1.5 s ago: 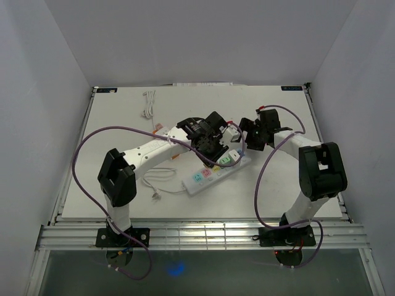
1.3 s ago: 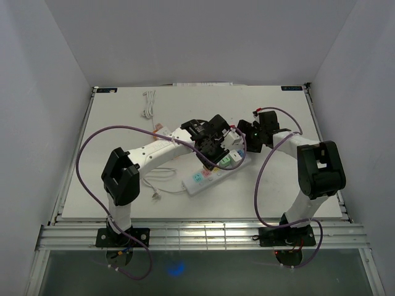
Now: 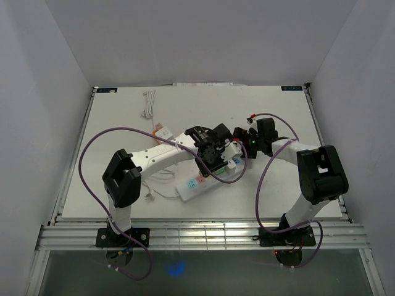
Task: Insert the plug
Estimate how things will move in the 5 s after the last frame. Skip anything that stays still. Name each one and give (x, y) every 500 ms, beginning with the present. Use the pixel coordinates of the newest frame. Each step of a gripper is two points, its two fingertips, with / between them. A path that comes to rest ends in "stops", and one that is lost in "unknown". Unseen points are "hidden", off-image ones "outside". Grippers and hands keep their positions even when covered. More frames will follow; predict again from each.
yellow cube plug: (204, 173) (201, 175) (200, 177) (198, 178) (198, 178) (197, 178) (197, 177) (199, 177) stops
robot's left gripper: (204, 170)/(207, 176) (201, 173)/(204, 179) (200, 175)/(203, 181) (198, 177)/(201, 182) (197, 177)/(200, 182) (196, 176)/(200, 181) (197, 175)/(200, 180) (198, 176)/(201, 181) (199, 176)/(202, 181) stops

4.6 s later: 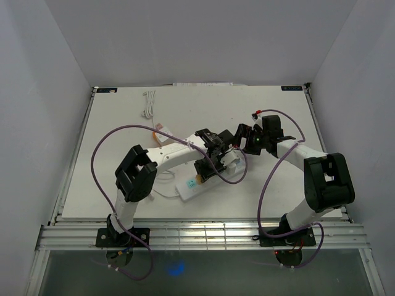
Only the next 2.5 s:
robot's left gripper: (201, 176)/(204, 182) (201, 176)/(204, 182) (200, 172)/(205, 180) (199, 154)/(210, 170) (153, 139)/(172, 139) (132, 148)/(149, 141)
robot's right gripper: (227, 146)/(241, 150) (229, 146)/(243, 150) (230, 146)/(244, 150) (230, 146)/(244, 150) (240, 140)/(256, 142) (251, 148)/(269, 148)

